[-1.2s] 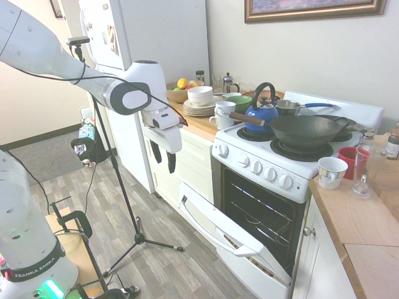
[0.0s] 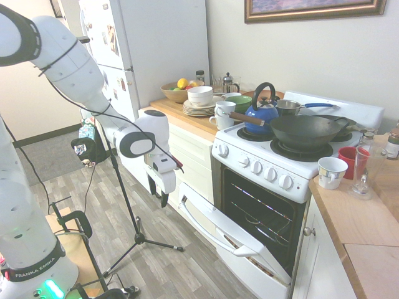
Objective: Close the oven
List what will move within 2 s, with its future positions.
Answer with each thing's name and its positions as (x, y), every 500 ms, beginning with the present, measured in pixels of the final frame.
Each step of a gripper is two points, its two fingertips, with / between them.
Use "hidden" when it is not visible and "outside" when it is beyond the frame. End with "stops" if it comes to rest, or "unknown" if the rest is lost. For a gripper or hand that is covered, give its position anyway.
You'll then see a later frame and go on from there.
white oven door: (234, 236) (234, 236) (234, 236) (235, 236) (245, 228)
gripper: (164, 206)/(155, 194) (179, 211)/(169, 200) (199, 214)/(189, 204) (203, 220)/(193, 209) (211, 197)/(200, 189)

